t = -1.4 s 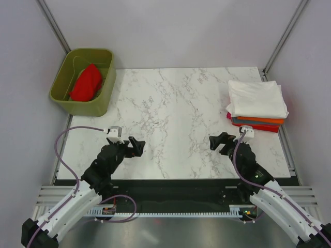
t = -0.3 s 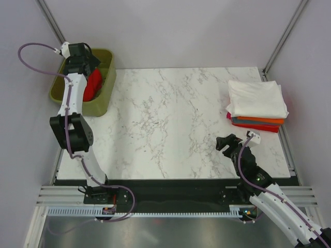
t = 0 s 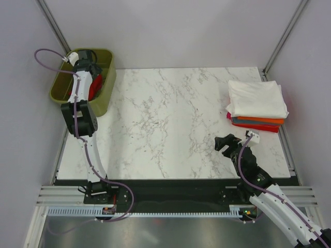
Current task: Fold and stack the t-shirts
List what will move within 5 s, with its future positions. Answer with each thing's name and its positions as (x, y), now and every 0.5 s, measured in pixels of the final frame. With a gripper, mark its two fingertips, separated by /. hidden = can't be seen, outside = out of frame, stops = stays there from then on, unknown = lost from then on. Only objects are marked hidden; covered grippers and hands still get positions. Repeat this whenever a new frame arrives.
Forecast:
red t-shirt: (87, 84) (85, 65) (84, 47) (91, 41) (137, 100) (166, 137) (166, 137) (166, 137) (167, 138) (169, 139) (176, 131)
robot's left gripper: (87, 84)/(96, 74) (84, 91)/(90, 84) (85, 73)/(85, 73) (82, 33)/(82, 33) (153, 95)/(153, 95) (146, 121)/(155, 111) (149, 132)/(162, 128) (149, 134)/(163, 132) (163, 138)/(178, 140) (174, 141)/(184, 142) (165, 124)/(165, 124)
robot's right gripper: (216, 138)/(228, 143) (215, 138)/(228, 142) (216, 138)/(228, 142) (215, 133)/(230, 138) (213, 128)/(229, 131) (201, 138)/(212, 137) (194, 142)/(200, 141) (191, 145)/(198, 144) (191, 142)/(191, 142) (192, 138)/(192, 138) (205, 129)/(205, 129)

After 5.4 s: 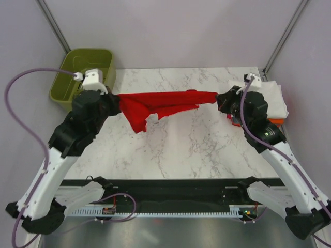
red t-shirt: (159, 105) (170, 118) (175, 123) (157, 138) (137, 150) (129, 151) (144, 148) (151, 147) (152, 145) (158, 139) (163, 132)
robot's left gripper: (119, 97)/(119, 97) (114, 110)/(114, 110) (107, 112)/(107, 112) (100, 110)/(100, 110) (111, 124)/(111, 124) (139, 117)/(139, 117) (151, 112)/(151, 112) (152, 107)/(152, 107) (152, 104)/(152, 104) (143, 99)/(143, 99) (120, 106)/(120, 106)
robot's right gripper: (217, 95)/(217, 95) (225, 102)/(225, 102) (240, 99)/(240, 99) (250, 92)/(250, 92) (275, 102)/(275, 102) (198, 117)/(206, 116) (192, 133)/(199, 128) (173, 161)/(180, 154) (163, 169)/(170, 163) (167, 150)/(167, 150) (207, 105)/(207, 105)

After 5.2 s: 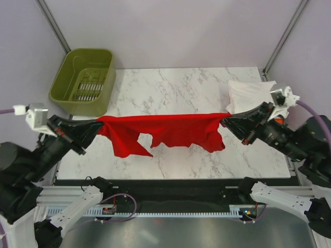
red t-shirt: (164, 130) (184, 153) (180, 152) (185, 131) (185, 131) (185, 131) (175, 125) (173, 120) stops
robot's left gripper: (105, 117)/(105, 117) (133, 128)/(133, 128) (148, 120)/(148, 120) (150, 99)/(163, 95) (158, 105)/(171, 105) (160, 108)/(160, 108) (130, 90)/(130, 90) (135, 90)/(135, 90) (131, 90)/(143, 85) (117, 130)/(132, 123) (112, 142)/(121, 134)
robot's right gripper: (219, 115)/(219, 115) (224, 113)/(224, 113) (207, 115)/(207, 115) (211, 94)/(211, 94) (209, 93)/(209, 93) (213, 93)/(213, 93) (216, 91)/(216, 91) (219, 91)/(219, 91) (208, 89)/(218, 93) (208, 131)/(216, 132) (209, 152)/(216, 153)

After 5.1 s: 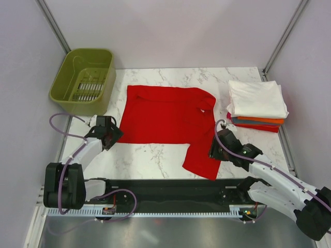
red t-shirt: (173, 122) (173, 122) (173, 122) (173, 122) (173, 122) (173, 122) (173, 123) (169, 123) (169, 123) (165, 117) (171, 93)
robot's left gripper: (112, 144)/(121, 135) (115, 140)/(121, 132) (115, 141)/(120, 134) (115, 142)/(119, 138) (118, 137)/(118, 137) (118, 138)/(118, 138) (116, 135)/(116, 135) (112, 135)/(112, 135) (112, 135)/(112, 135) (113, 132)/(113, 132) (106, 89)/(106, 89)
robot's right gripper: (209, 153)/(216, 154) (209, 158)/(219, 160) (212, 162)/(221, 164) (212, 162)/(221, 164) (211, 162)/(221, 165) (207, 170)/(217, 172) (206, 177)/(215, 179) (205, 177)/(213, 179) (207, 176)/(207, 176) (205, 129)/(205, 129) (217, 67)/(217, 67)

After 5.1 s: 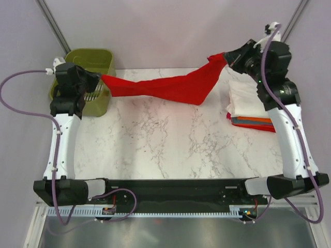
red t-shirt: (173, 86) (189, 97) (184, 126) (173, 92) (191, 42) (176, 81) (179, 90) (191, 76) (196, 82) (189, 97) (178, 72)
robot's left gripper: (100, 74)/(100, 74) (77, 70)/(77, 70) (90, 66)/(90, 66) (105, 39)/(105, 39) (105, 27)/(105, 27) (120, 87)/(120, 87) (120, 98)/(120, 98) (108, 62)/(108, 62) (76, 45)/(76, 45) (96, 50)/(96, 50) (99, 26)/(99, 26)
robot's right gripper: (225, 54)/(225, 54) (325, 58)/(325, 58) (270, 34)/(270, 34) (240, 17)/(240, 17) (250, 7)/(250, 7) (227, 66)/(227, 66) (224, 76)/(224, 76) (239, 37)/(239, 37) (299, 15)/(299, 15) outside outside

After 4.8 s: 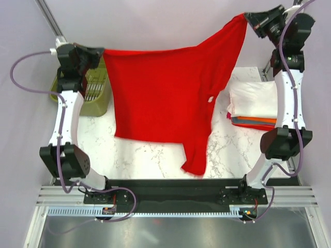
red t-shirt: (173, 90) (187, 35) (177, 77) (175, 90) (172, 100) (172, 107) (172, 106) (172, 103) (172, 100) stops
robot's left gripper: (102, 48)/(102, 48) (97, 16)/(97, 16) (120, 80)/(120, 80) (121, 95)/(121, 95) (117, 124)/(117, 124) (114, 138)/(114, 138) (113, 136)/(113, 136) (117, 128)/(117, 128) (114, 119)/(114, 119) (116, 116)/(116, 116) (116, 114)/(116, 114)
robot's right gripper: (247, 13)/(247, 13) outside (222, 59)/(222, 59) (221, 81)/(221, 81) (218, 114)/(218, 114) (216, 140)/(216, 140) (219, 126)/(219, 126) (220, 101)/(220, 101) (219, 85)/(219, 85) (216, 83)/(216, 83) (216, 79)/(216, 79)

